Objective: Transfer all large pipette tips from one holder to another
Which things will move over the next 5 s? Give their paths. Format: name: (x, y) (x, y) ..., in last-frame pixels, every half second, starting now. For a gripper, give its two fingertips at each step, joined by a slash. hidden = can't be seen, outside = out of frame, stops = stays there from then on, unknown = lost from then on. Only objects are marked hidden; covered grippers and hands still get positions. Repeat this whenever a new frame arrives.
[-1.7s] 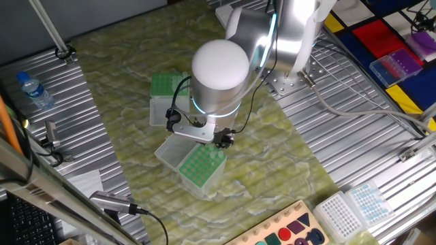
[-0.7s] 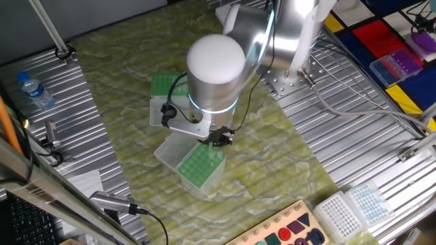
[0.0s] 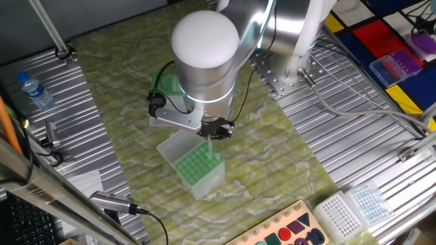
large clear pipette tip: (210, 146) (210, 147) (211, 148) (213, 150) (216, 153) (217, 153) (218, 151) (217, 149) (211, 138) (196, 117) (177, 100)
large clear pipette tip: (210, 161) (210, 161) (210, 161) (211, 163) (215, 168) stops
gripper: (212, 137)/(209, 136) (212, 136)/(209, 135) (213, 138)/(210, 137) (216, 142)/(212, 141) (219, 143)/(216, 142) (223, 142)/(219, 141) (223, 142)/(219, 141) (220, 140)/(217, 139) (218, 135)/(214, 134) (202, 113)/(198, 112) (186, 95)/(182, 95)

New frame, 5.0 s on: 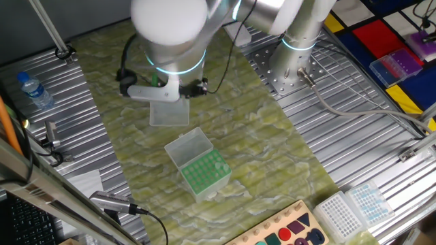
large clear pipette tip: (177, 100) (177, 99) (177, 99) (178, 98) (177, 93) (174, 81) (172, 77) stops
gripper: (186, 95)/(182, 95) (182, 92)/(179, 92) (182, 93)/(178, 92) (181, 95)/(178, 93) (177, 80)/(174, 79) (175, 71)/(171, 70) stops

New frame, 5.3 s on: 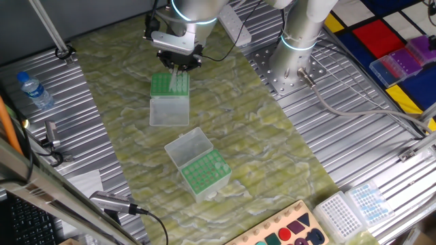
large clear pipette tip: (174, 78) (174, 78) (171, 86) (170, 91) (170, 91) hidden hidden hidden hidden hidden hidden
gripper: (177, 71)/(174, 71) (178, 70)/(175, 70) (178, 70)/(175, 69) (179, 70)/(173, 69) (180, 77)/(173, 76) (187, 103)/(187, 103) (207, 131)/(207, 131) (217, 143)/(217, 143) (217, 144)/(217, 144) (220, 151)/(218, 149) (223, 159)/(219, 154)

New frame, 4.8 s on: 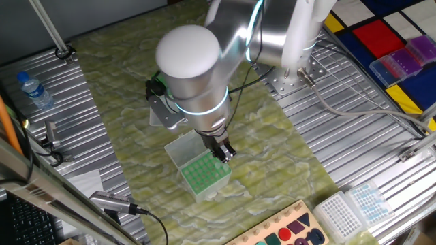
gripper: (223, 158)/(219, 152) (224, 160)/(220, 155) (224, 159)/(219, 155) (223, 161)/(219, 156) (221, 166)/(217, 161) (221, 168)/(217, 162) (222, 171)/(214, 161) (221, 168)/(217, 163) (220, 168)/(216, 163) stops

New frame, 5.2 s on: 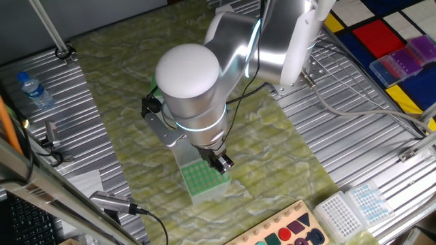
clear tip box with green rack: (200, 167) (205, 169) (207, 170) stops
large clear pipette tip: (217, 171) (222, 172) (225, 172) (227, 170) (227, 168) (228, 166) hidden hidden hidden (215, 114) (212, 117)
gripper: (218, 166)/(216, 163) (223, 165)/(221, 163) (226, 164)/(223, 162) (228, 161)/(226, 159) (229, 159)/(226, 157) (232, 158)/(229, 155) (232, 147)/(229, 146) (226, 120)/(223, 119) (223, 110)/(219, 109) stops

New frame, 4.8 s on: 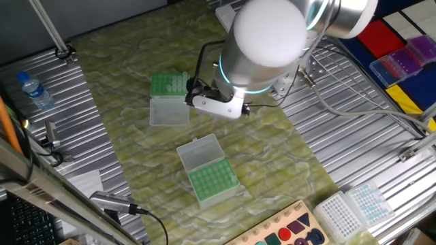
large clear pipette tip: (212, 117) (213, 116) (212, 112) (203, 91) (198, 80) (199, 81) (201, 80) stops
gripper: (222, 111)/(219, 110) (222, 110)/(219, 109) (220, 107)/(217, 106) (207, 76)/(204, 75) (203, 70)/(200, 70) stops

